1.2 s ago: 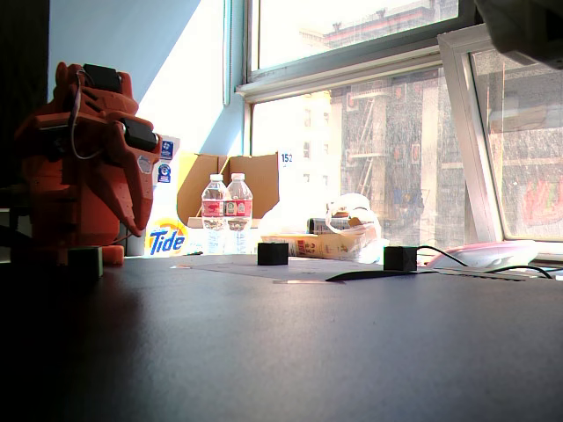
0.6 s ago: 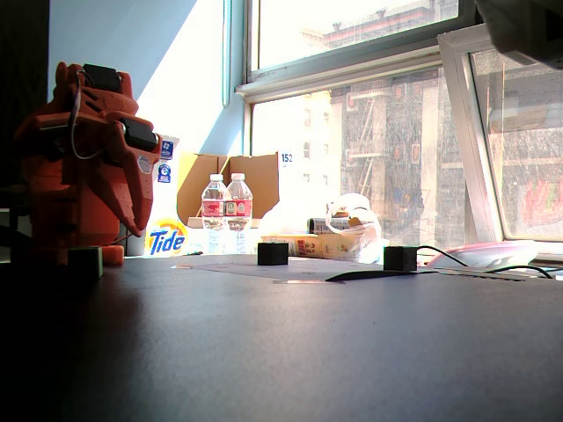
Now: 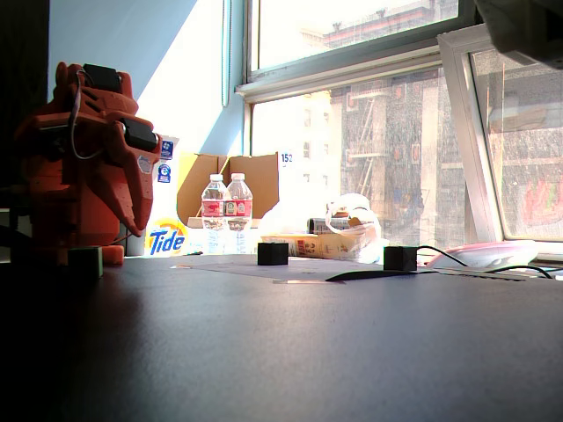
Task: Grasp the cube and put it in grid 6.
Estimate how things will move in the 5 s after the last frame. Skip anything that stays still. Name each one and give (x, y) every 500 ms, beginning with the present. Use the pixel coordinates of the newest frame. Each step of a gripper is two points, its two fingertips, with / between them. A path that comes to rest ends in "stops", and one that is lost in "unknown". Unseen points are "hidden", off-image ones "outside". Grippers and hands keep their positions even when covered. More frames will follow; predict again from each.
dark green cube: (85, 263) (85, 263) (85, 263) (85, 263) (85, 263) (125, 215) (199, 133) (225, 176) (251, 219) (275, 258) (276, 258)
orange robot gripper: (139, 236)/(142, 230) (138, 237)/(145, 228) (116, 192)/(130, 175) (97, 209)/(108, 206) (88, 258)/(93, 270) (123, 222)/(138, 227) (188, 145)/(222, 141) (213, 178)/(263, 165) (239, 211)/(304, 189) (256, 230)/(333, 196) (169, 146)/(206, 83)

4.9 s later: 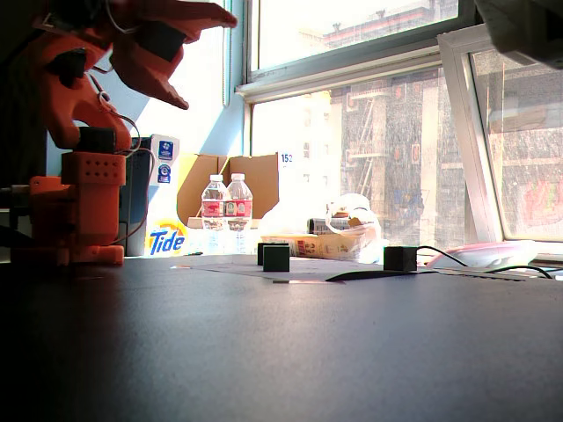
orange robot gripper: (187, 108)/(236, 24) (119, 252)/(122, 246) (117, 263)/(120, 258) stops

